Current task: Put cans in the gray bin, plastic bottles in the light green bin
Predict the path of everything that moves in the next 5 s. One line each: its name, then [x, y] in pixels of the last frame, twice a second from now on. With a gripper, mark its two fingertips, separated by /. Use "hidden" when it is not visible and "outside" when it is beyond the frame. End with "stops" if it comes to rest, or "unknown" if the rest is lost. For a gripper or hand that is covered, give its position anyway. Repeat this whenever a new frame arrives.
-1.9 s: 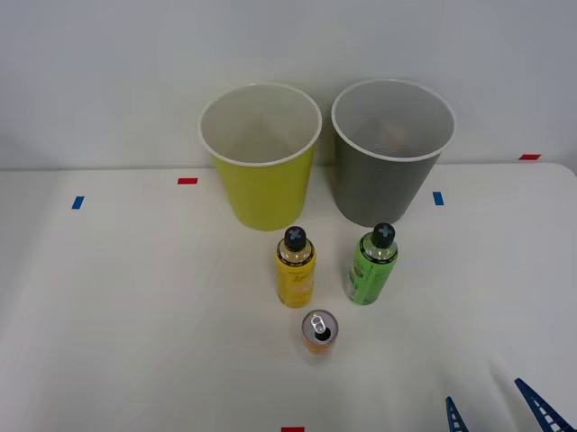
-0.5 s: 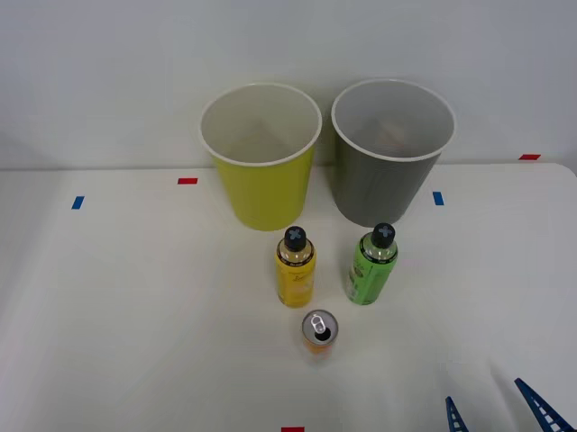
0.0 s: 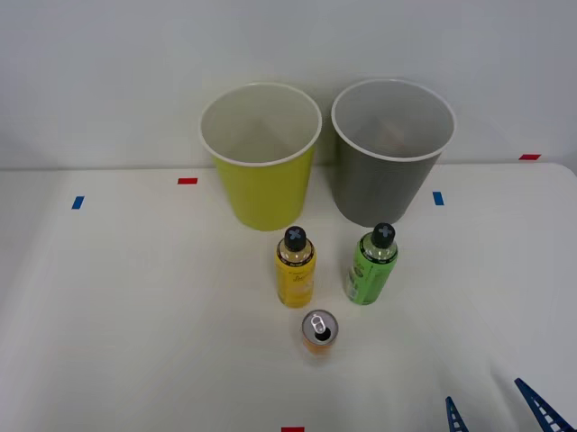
robot's right gripper: [453, 404]/[516, 387] [453, 404]/[516, 387] [446, 402]/[508, 385] [430, 386]/[492, 366] [391, 343]/[454, 329] [379, 316]/[437, 305] [348, 276]/[402, 266] [338, 263]/[391, 252] [337, 254]/[390, 244] [334, 251]/[388, 242] [341, 250]/[384, 241]

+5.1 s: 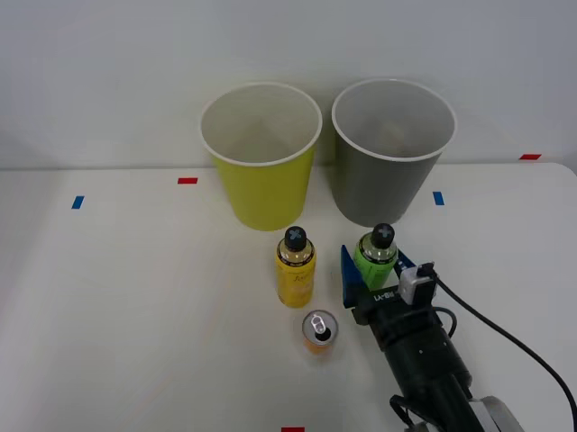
green plastic bottle: [371, 266] [378, 262] [384, 253] [393, 211] [401, 166] [372, 77] [320, 44] [305, 45] [290, 45] [268, 86] [266, 168]
robot's right gripper: [345, 250]/[381, 242] [363, 249]/[373, 246] [375, 245]/[384, 243] [387, 226]/[396, 224] [385, 151]/[395, 150] [357, 59]/[367, 61] [308, 28]/[319, 31] [278, 25]/[289, 27] [265, 33]/[277, 34] [246, 33]/[292, 36] [233, 34]/[296, 37]

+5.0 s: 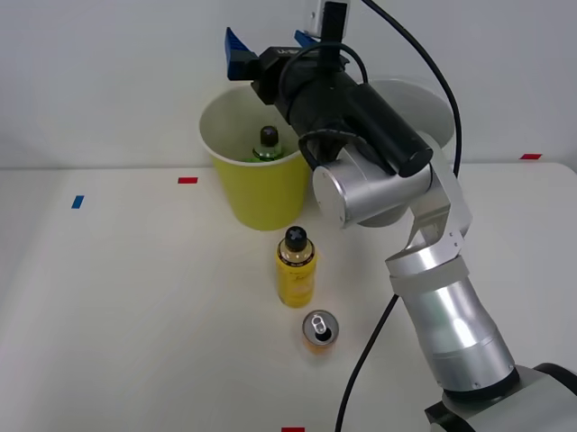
green plastic bottle: [266, 168] [267, 178] stops
robot's right gripper: [233, 34]/[296, 37] [232, 35]/[295, 37] [228, 24]/[293, 27] [271, 11]/[337, 15] [369, 86]/[432, 88] [444, 211]/[511, 212] [462, 273]/[534, 276] [477, 312]/[551, 319] [483, 341]/[559, 354] [482, 359]/[553, 372] [472, 382]/[535, 390]

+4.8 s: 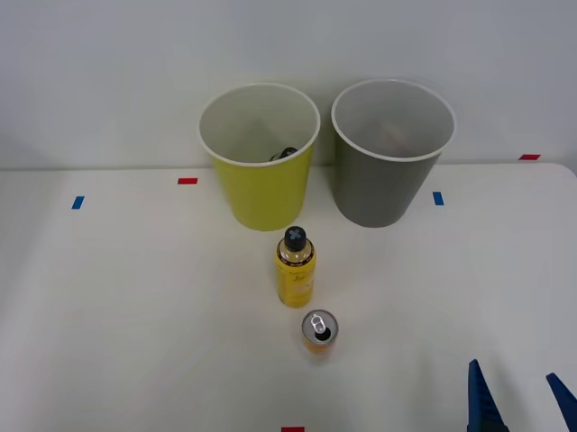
robot's right gripper: [478, 369]/[549, 381] [453, 410]/[506, 406] [468, 405]/[509, 394] [462, 396]/[497, 389] [461, 392]/[494, 387] [451, 389]/[488, 379] [450, 394]/[492, 383] [442, 399]/[487, 381] [434, 397]/[487, 376] [438, 400]/[493, 379] [439, 399]/[495, 378]

